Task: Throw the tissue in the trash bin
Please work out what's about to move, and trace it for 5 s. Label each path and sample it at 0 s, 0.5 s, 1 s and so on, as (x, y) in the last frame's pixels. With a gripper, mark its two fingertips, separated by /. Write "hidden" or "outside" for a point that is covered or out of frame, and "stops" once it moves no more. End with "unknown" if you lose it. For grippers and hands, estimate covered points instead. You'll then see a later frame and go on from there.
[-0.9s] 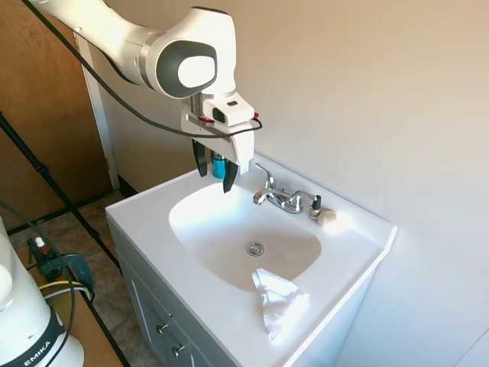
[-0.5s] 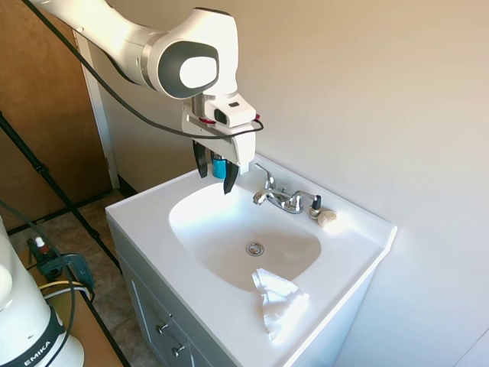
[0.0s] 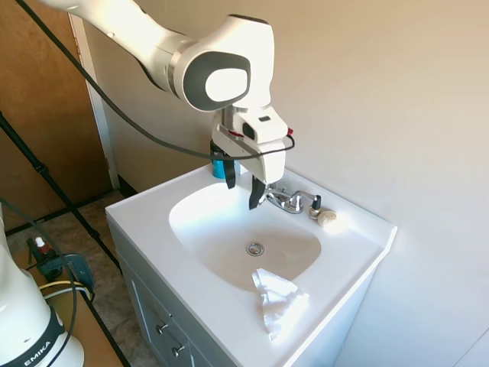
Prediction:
white tissue: (280, 302) (280, 302) (280, 302) (279, 300) (282, 292) (280, 281) (280, 271) (237, 179) (180, 148) (150, 144) (148, 153)
gripper: (254, 207)/(234, 188) (288, 252)/(270, 226) (293, 288)/(277, 259) (295, 305)/(279, 276) (299, 302)/(283, 274) (294, 288)/(285, 272) (291, 259)/(289, 256) (254, 178)/(254, 178) (185, 136)/(185, 136) (156, 135)/(156, 135) (159, 154)/(159, 154)

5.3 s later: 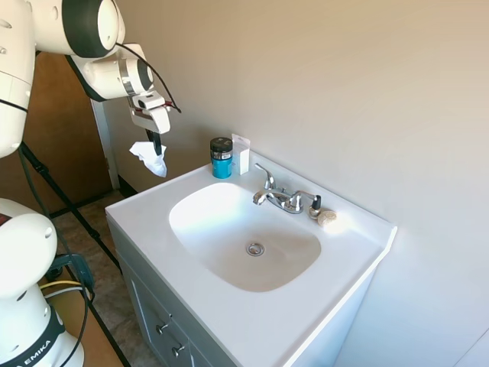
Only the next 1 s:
gripper: (160, 153)/(160, 153) (162, 153)/(159, 151) (164, 133)/(157, 131)

